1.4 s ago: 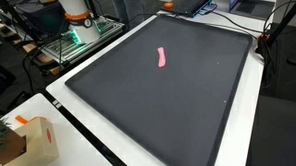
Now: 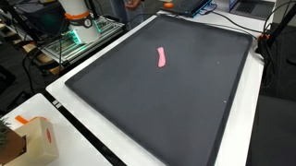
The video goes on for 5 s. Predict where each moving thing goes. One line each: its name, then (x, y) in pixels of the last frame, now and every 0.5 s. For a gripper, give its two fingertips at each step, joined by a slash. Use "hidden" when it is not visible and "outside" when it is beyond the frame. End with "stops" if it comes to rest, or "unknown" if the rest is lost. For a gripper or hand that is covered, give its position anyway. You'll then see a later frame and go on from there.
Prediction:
white dough scraper: hidden hidden hidden hidden hidden hidden hidden hidden (166, 19) (166, 22) (175, 18)
gripper: outside outside outside outside outside outside (164, 2)/(164, 3) (168, 13)/(168, 14) (167, 21)/(167, 21) (167, 25)/(167, 25) (175, 22)/(176, 21)

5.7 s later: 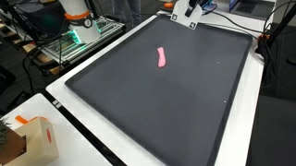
white dough scraper: (186, 14) (186, 14) (178, 22) (165, 33) (157, 41) (151, 47) (148, 50) (151, 49) (153, 45) (156, 31) (159, 15)
gripper: (187, 16)/(187, 16) (186, 14)/(187, 14) (176, 24)/(177, 23) (162, 34)/(163, 33) (153, 41)/(154, 41) (148, 47)/(148, 46) (145, 49)/(146, 48) (148, 48)/(148, 48) (150, 45)/(151, 45) (154, 39)/(155, 39) (161, 22)/(161, 21)

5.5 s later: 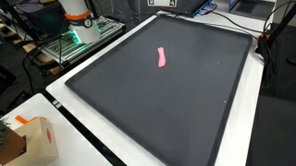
white dough scraper: (162, 0) hidden (162, 1) (161, 12) (159, 26) (157, 34) (156, 41) (159, 44) (160, 44) (162, 44) (159, 44)
gripper: outside outside outside (162, 15)/(162, 15) (159, 29)/(159, 29) (155, 38)/(156, 37) (158, 44)/(158, 43) (159, 46)/(159, 46) (162, 46)/(162, 45) (165, 46)/(165, 45) (161, 46)/(161, 46)

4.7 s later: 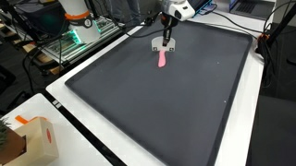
white dough scraper: (163, 44) (156, 44) (151, 44) (151, 44) (156, 45) (162, 44) (168, 43) (174, 39) (178, 34) (180, 23) (175, 13)
gripper: (164, 46)/(164, 46) (158, 46)/(158, 46) (150, 47)/(150, 46) (151, 46)/(151, 45) (158, 47)/(158, 47) (163, 46)/(163, 45) (170, 44)/(170, 43) (175, 42)/(174, 42) (179, 36)/(179, 36) (182, 25)/(182, 24) (177, 13)/(177, 13)

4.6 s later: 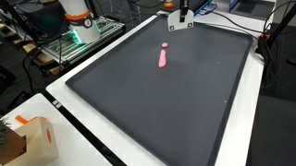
white dough scraper: (181, 21) (173, 11) (166, 9) (165, 14) (167, 18) (169, 22) (172, 24) (175, 25) (178, 25) (176, 30) (170, 38)
gripper: (182, 22)/(182, 21) (175, 12)/(175, 12) (167, 11)/(167, 11) (166, 16)/(166, 16) (167, 20)/(167, 20) (170, 24)/(170, 24) (173, 26)/(173, 25) (175, 27)/(176, 27) (178, 27)/(179, 27) (180, 29)/(180, 28) (173, 37)/(174, 36)

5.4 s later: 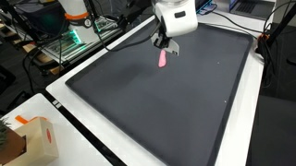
white dough scraper: (166, 45) (162, 51) (158, 57) (158, 57) (160, 54) (160, 49) (161, 44) (164, 36) (167, 26) (172, 14) (174, 6)
gripper: (165, 47)/(165, 46) (158, 55)/(159, 54) (156, 58)/(156, 57) (155, 59)/(156, 58) (157, 57)/(158, 57) (159, 54)/(160, 53) (161, 47)/(162, 46) (164, 39)/(164, 38) (167, 29)/(167, 29) (172, 16)/(172, 16) (175, 7)/(176, 7)

